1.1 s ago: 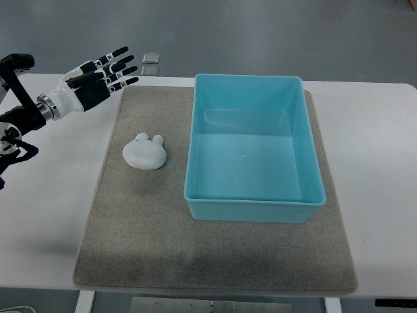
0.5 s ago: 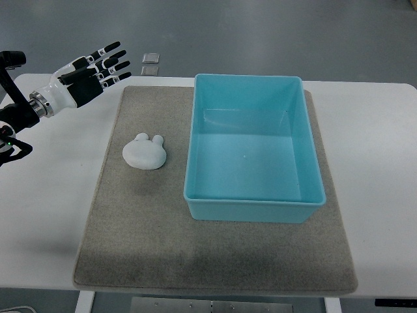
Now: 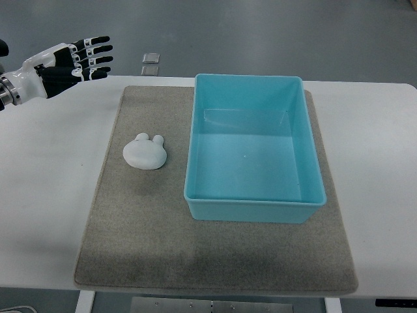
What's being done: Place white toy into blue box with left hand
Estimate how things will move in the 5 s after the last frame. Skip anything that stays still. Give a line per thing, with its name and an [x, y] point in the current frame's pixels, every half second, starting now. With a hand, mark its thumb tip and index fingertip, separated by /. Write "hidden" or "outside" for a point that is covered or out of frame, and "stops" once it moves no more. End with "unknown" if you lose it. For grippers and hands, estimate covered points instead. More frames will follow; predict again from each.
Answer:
white plush toy: [145, 153] [145, 153] [145, 153] [145, 153] [145, 153] [145, 151] [139, 139] [130, 109] [145, 72] [195, 87] [224, 112]
black and white robot hand: [107, 75]/[109, 38] [118, 137]/[132, 84] [126, 150]/[145, 102] [133, 163]/[158, 119] [140, 171]/[166, 133] [143, 169]/[165, 136] [140, 152]/[152, 120] [134, 119]/[138, 86] [150, 84]/[154, 46] [198, 99]/[207, 61] [226, 124]/[238, 89]

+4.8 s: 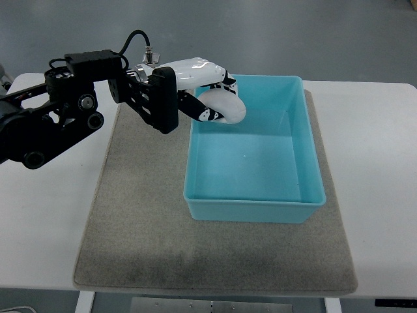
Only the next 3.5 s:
white plush toy: [222, 105] [229, 124] [226, 139] [223, 150] stops
black and white robot hand: [223, 117]/[236, 82] [231, 135]/[242, 102] [221, 107]/[233, 56] [203, 82]/[215, 22] [157, 74]/[165, 33] [110, 66]/[115, 43] [93, 65]/[97, 48] [92, 65]/[95, 49]

